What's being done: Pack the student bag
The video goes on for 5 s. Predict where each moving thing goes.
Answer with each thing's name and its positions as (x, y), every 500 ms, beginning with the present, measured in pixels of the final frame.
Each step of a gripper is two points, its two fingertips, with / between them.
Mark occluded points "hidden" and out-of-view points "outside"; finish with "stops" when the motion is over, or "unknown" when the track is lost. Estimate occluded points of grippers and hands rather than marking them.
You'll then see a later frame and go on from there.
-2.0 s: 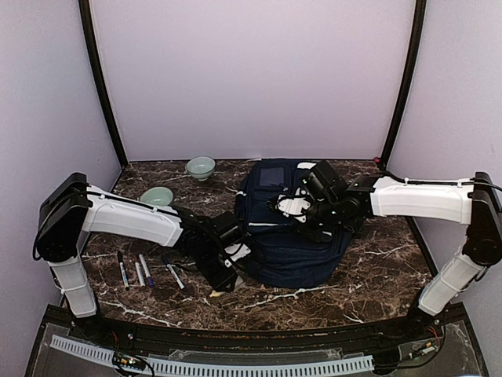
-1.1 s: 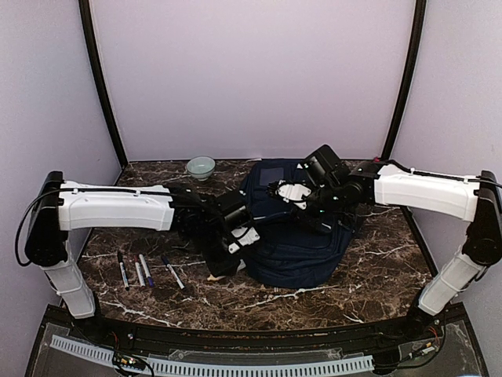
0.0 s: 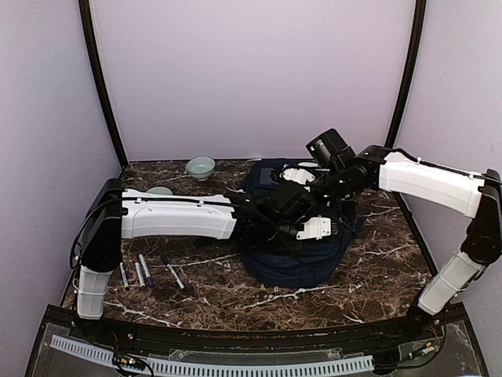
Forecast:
white marker with blue cap: (173, 272) (173, 272) (173, 272) (173, 272) (173, 272) (173, 272) (173, 272) (175, 274) (180, 273) (180, 271) (207, 236)
robot's left gripper: (302, 223)/(302, 233) (300, 211)/(299, 224) (296, 216)/(297, 235) (232, 224)/(243, 234) (165, 246)/(177, 245) (163, 263)/(174, 261) (166, 270)/(176, 267) (170, 271)/(175, 269) (178, 268)/(181, 267) (179, 266)/(183, 265) (213, 222)/(216, 223)

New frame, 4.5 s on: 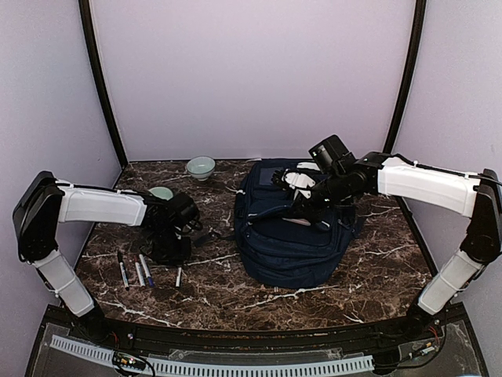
white marker with blue cap: (180, 271) (208, 235) hidden hidden hidden hidden (295, 225) stops
robot's left gripper: (179, 266)/(183, 266) (213, 222)/(216, 223) (277, 224)/(279, 228) (300, 235)/(300, 239) (295, 222)/(294, 225) (295, 213)/(295, 225) (294, 217)/(294, 232) (276, 229)/(280, 246) (195, 225)/(211, 236) (152, 236)/(167, 235) (144, 261)/(158, 256)

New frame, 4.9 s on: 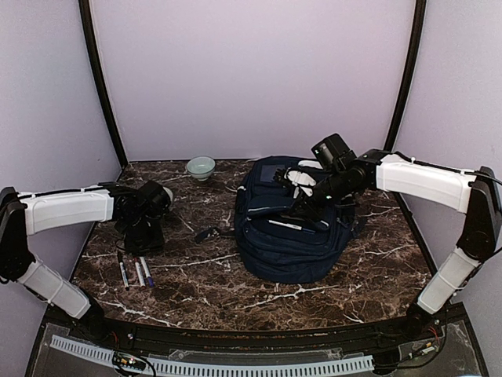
white marker with purple cap: (146, 270) (146, 270) (146, 270) (147, 270) (155, 265) (207, 226) (292, 233) hidden hidden hidden (296, 218)
robot's left gripper: (146, 254)/(159, 251) (143, 266)/(156, 260) (143, 266)/(154, 260) (143, 271)/(152, 266) (151, 264)/(154, 262) (215, 222)/(217, 222) (292, 234)/(293, 238) (297, 236)/(297, 240) (297, 225)/(297, 228) (300, 205)/(298, 215) (291, 204)/(293, 220)
robot's right gripper: (290, 214)/(290, 213) (290, 215)/(290, 214) (289, 215)/(290, 214) (289, 216)/(289, 215) (289, 216)/(289, 215) (291, 210)/(292, 209) (293, 206)/(293, 205) (293, 208)/(293, 207) (293, 208)/(294, 207) (295, 203)/(296, 202) (298, 199)/(299, 199)

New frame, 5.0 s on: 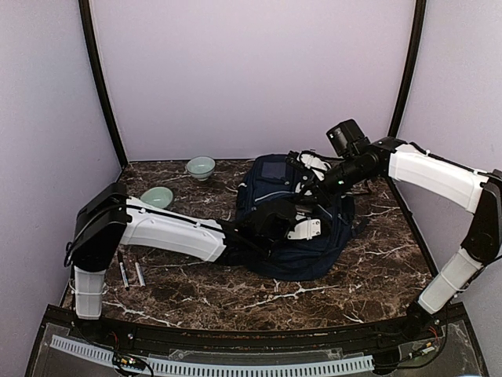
white marker with red cap: (139, 270) (139, 270) (139, 270) (139, 270) (139, 270) (139, 270) (140, 270) (167, 252) (235, 241) (300, 233) hidden
robot's left gripper: (292, 204)/(294, 219) (250, 228)/(258, 245) (180, 227)/(194, 234) (138, 251)/(151, 248) (136, 265)/(146, 261) (134, 272)/(144, 268) (137, 273)/(144, 270) (160, 258)/(164, 256) (241, 236)/(244, 236) (293, 238)/(296, 242) (295, 231)/(295, 235)

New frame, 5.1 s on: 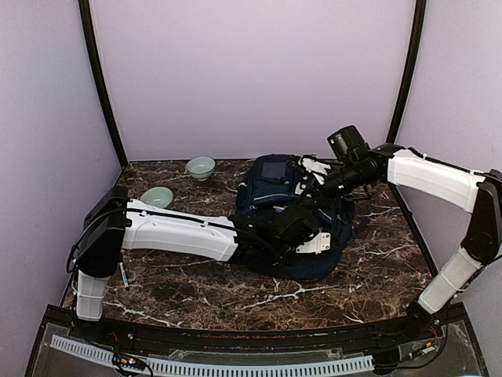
robot's left gripper: (298, 228)/(298, 232) (312, 220)/(312, 224) (294, 216)/(294, 220) (297, 217)/(297, 221) (295, 227)/(295, 231) (296, 215)/(296, 219) (298, 210)/(297, 226) (289, 240)/(292, 258) (203, 225)/(217, 237) (137, 238)/(154, 238) (119, 263)/(134, 256)

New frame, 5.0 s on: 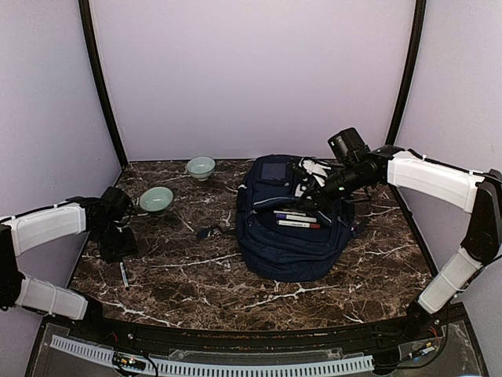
white marker with black cap: (123, 270) (125, 270) (132, 266) (173, 240) (235, 225) hidden hidden hidden hidden hidden hidden
robot's left gripper: (120, 260)/(136, 253) (122, 270)/(133, 264) (131, 265)/(134, 263) (169, 233)/(172, 232) (237, 214)/(240, 215) (286, 236)/(287, 240) (304, 243)/(304, 247) (319, 232)/(318, 236) (316, 233)/(315, 237) (301, 224)/(300, 227) (299, 213)/(299, 223)

